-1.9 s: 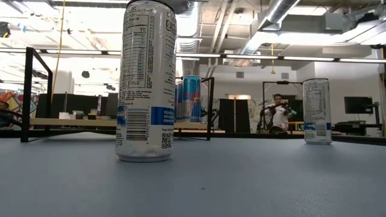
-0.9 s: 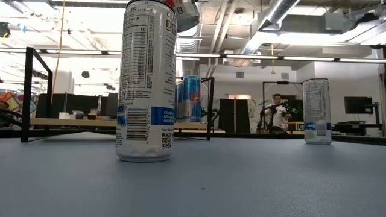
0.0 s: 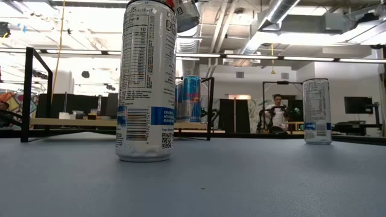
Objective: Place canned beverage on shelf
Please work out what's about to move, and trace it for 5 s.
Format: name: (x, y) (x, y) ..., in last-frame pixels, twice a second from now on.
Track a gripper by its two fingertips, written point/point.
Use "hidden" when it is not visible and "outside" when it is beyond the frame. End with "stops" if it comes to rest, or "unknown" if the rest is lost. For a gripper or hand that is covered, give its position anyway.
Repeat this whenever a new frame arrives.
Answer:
white can with red band: (180, 5) (183, 7) (175, 17) (176, 16) (176, 17) (161, 11) (145, 4) (134, 0) (131, 5) (128, 39) (127, 60)
left gripper: outside outside outside outside outside outside outside outside outside (122, 25)/(136, 29) (122, 45)/(135, 51)

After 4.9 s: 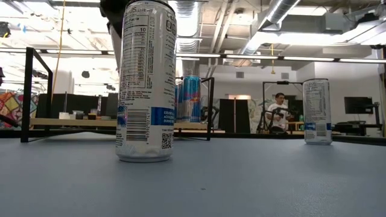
white can with red band: (127, 57) (127, 73) (126, 87) (128, 89) hidden hidden hidden hidden hidden hidden hidden
left gripper: (122, 42)/(135, 48) (122, 58)/(134, 63) (122, 72)/(134, 76) (125, 75)/(138, 78) (128, 76)/(146, 80) (129, 75)/(150, 79) (129, 74)/(152, 78) (128, 72)/(151, 76) (127, 64)/(149, 68) (127, 52)/(147, 57) outside

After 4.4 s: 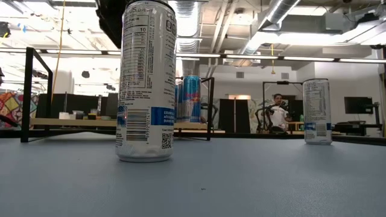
white can with blue band: (317, 112) (317, 112) (317, 112) (317, 112) (317, 112) (317, 112) (317, 112) (309, 107) (288, 77) (279, 28) (270, 6)
right gripper: outside outside (303, 37)/(315, 39) (303, 50)/(316, 50) (302, 65)/(318, 64) (303, 80)/(321, 78) (309, 93)/(327, 90) (305, 95)/(319, 92) (293, 64)/(299, 64) (300, 30)/(297, 34) outside

